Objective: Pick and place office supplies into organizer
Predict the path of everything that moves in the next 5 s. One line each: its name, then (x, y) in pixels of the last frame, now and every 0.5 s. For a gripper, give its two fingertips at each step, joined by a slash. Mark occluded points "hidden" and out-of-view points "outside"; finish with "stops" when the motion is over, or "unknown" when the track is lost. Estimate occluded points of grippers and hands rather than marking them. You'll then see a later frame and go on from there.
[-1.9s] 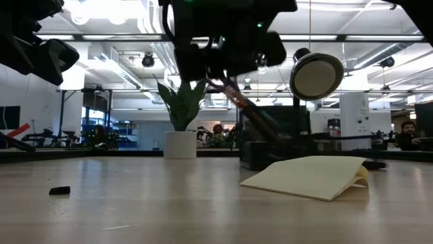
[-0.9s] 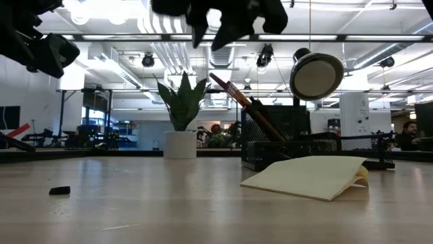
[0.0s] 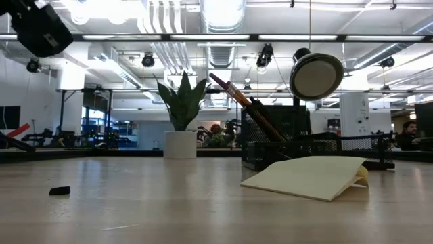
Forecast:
yellow sticky note pad: (312, 177) (312, 177) (312, 177) (312, 177) (312, 177) (312, 177) (312, 178) (303, 168) (353, 78) (366, 77) (340, 123)
robot's left gripper: (52, 27)/outside (53, 10)/outside (54, 10)/outside (54, 25)/outside (51, 24)/outside (53, 16)/outside (60, 16)/outside (60, 15)/outside (60, 16)/outside (60, 16)/outside (63, 17)/outside
robot's right gripper: outside outside outside outside (327, 121)/(372, 134) (309, 162)/(344, 169) (310, 185)/(335, 188) (320, 184)/(320, 185) (368, 56)/(368, 56) (370, 76)/(371, 76) (341, 125)/(342, 125)

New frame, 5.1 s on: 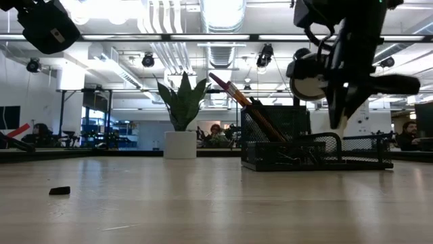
yellow sticky note pad: (335, 132) (344, 141) (348, 146) (347, 155) stops
robot's left gripper: (64, 18)/outside (67, 19)/outside (69, 17)/outside (72, 19)/outside (56, 54)/(32, 27) outside outside outside outside (104, 17)/outside (101, 31)/(88, 12)
robot's right gripper: (337, 130)/(337, 130) (336, 149)/(342, 150) (348, 137)/(370, 136) (236, 50)/(246, 65) (145, 107)/(159, 117) (176, 16)/(184, 31) outside outside outside outside outside

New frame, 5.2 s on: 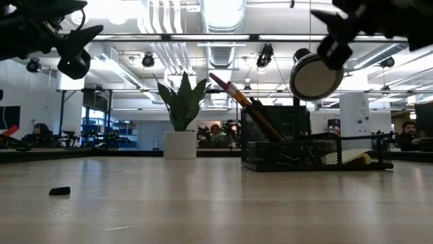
robot's right gripper: outside/(307, 12) (344, 28)/(335, 42) (341, 38)/(334, 50) (341, 42)/(336, 52) (338, 58)/(334, 67) (336, 62)/(332, 68) stops

